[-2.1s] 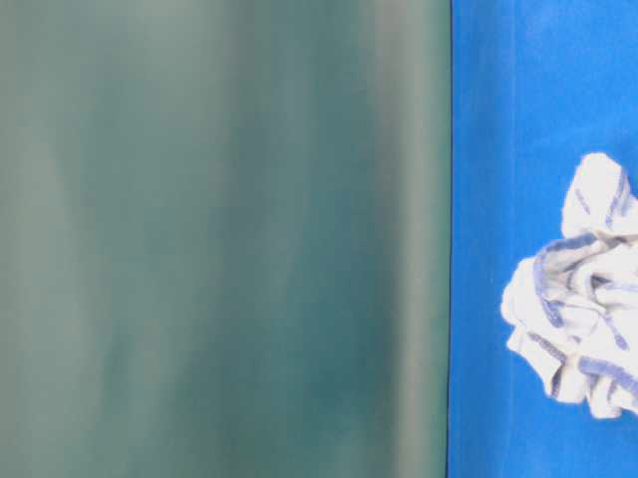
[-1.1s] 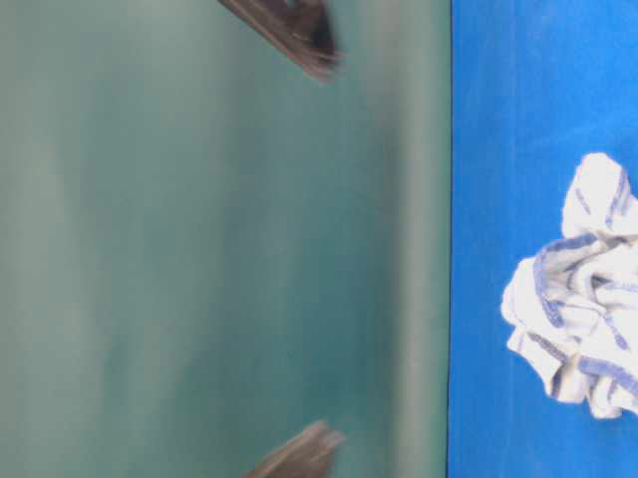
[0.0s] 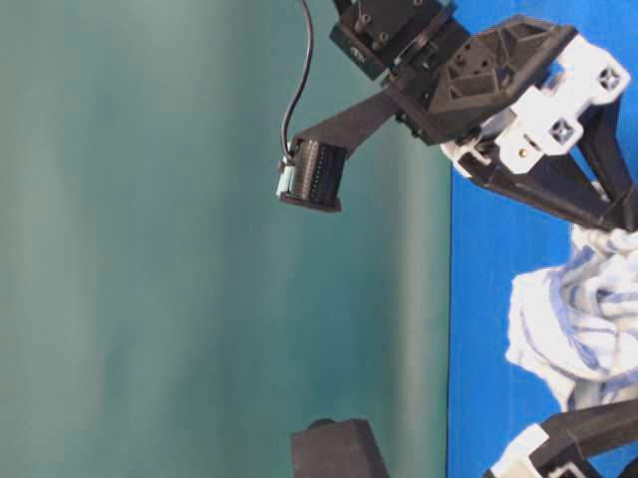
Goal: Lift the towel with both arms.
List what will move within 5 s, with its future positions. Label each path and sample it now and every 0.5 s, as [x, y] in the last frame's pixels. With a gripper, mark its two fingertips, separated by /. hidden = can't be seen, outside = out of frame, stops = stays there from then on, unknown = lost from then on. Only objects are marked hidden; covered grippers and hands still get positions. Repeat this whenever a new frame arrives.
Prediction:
white towel with blue stripes: [592, 314] [589, 311] [457, 272] [228, 234] [65, 229] [85, 254] [262, 245] [573, 314] stops
left gripper: [636, 408]/[636, 418] [636, 391]/[636, 401] [336, 355]/[340, 363] [14, 341]/[18, 349] outside outside outside [106, 329]/[123, 342] [397, 376]/[425, 412] [591, 415]/[605, 451] [621, 395]/[636, 414]
right gripper: [613, 225]/[633, 222] [608, 212]/[625, 207] [345, 174]/[355, 167] [24, 74]/[33, 68] outside outside outside [103, 110]/[115, 101] [378, 166]/[399, 157] [566, 191]/[602, 186] [610, 213]/[633, 211]

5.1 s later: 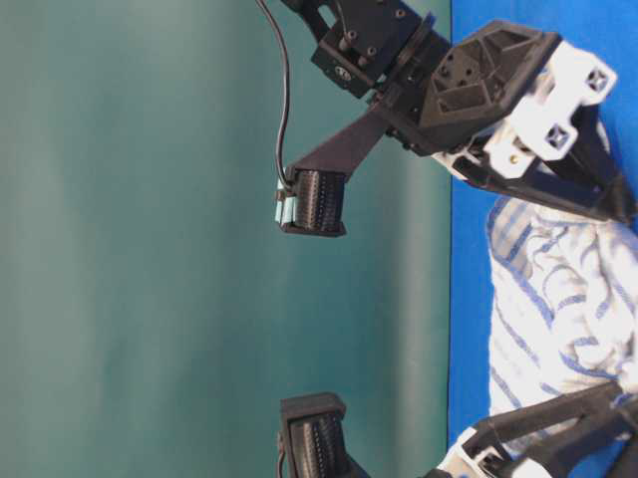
white towel with blue stripes: [572, 314] [504, 302] [430, 290] [209, 268] [30, 259] [242, 255] [454, 251] [583, 249] stops
left gripper: [620, 388]/[636, 403] [471, 387]/[483, 399] [319, 385]/[324, 393] outside outside outside outside [188, 336]/[215, 354] [469, 371]/[513, 410] [604, 392]/[636, 424] [624, 396]/[630, 407]
right gripper: [612, 217]/[632, 216] [458, 204]/[473, 199] [302, 189]/[311, 182] outside outside outside outside [133, 121]/[145, 107] [436, 170]/[464, 153] [609, 209]/[636, 201] [636, 223]/[636, 215]

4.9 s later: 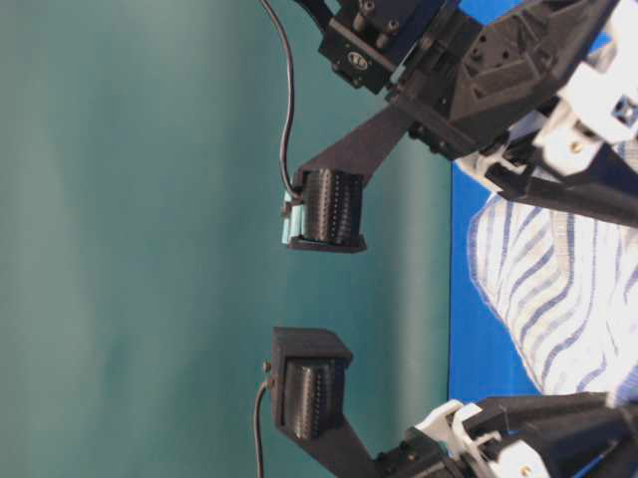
white towel with blue stripes: [583, 249] [580, 264] [432, 249] [207, 181] [113, 164] [68, 166] [279, 198] [601, 239] [620, 259] [623, 256] [628, 251]
left gripper: [633, 400]/[636, 411] [584, 380]/[594, 389] [222, 344]/[242, 364] outside outside outside outside outside [203, 338]/[226, 358] [398, 339]/[422, 373] [555, 342]/[572, 385]
right gripper: [636, 224]/[636, 216] [636, 216]/[636, 209] [290, 204]/[298, 195] outside outside outside outside outside [303, 158]/[324, 144] [399, 160]/[414, 147] [565, 163]/[569, 152]

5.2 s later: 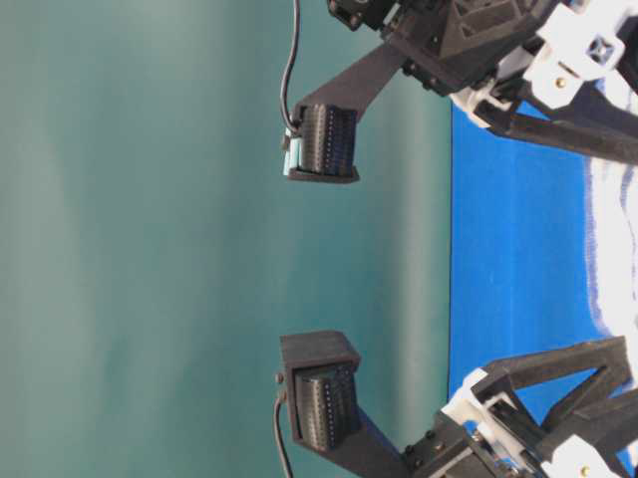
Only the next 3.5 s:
white towel with blue stripes: [630, 249] [582, 249] [507, 242] [314, 206] [121, 170] [62, 184] [296, 206] [620, 194]
left gripper: [624, 344]/[636, 390] [528, 336]/[539, 364] [450, 330]/[459, 343] outside outside outside outside outside
right gripper: [636, 164]/[636, 154] [532, 167]/[537, 157] [446, 168]/[456, 158] outside outside outside outside outside

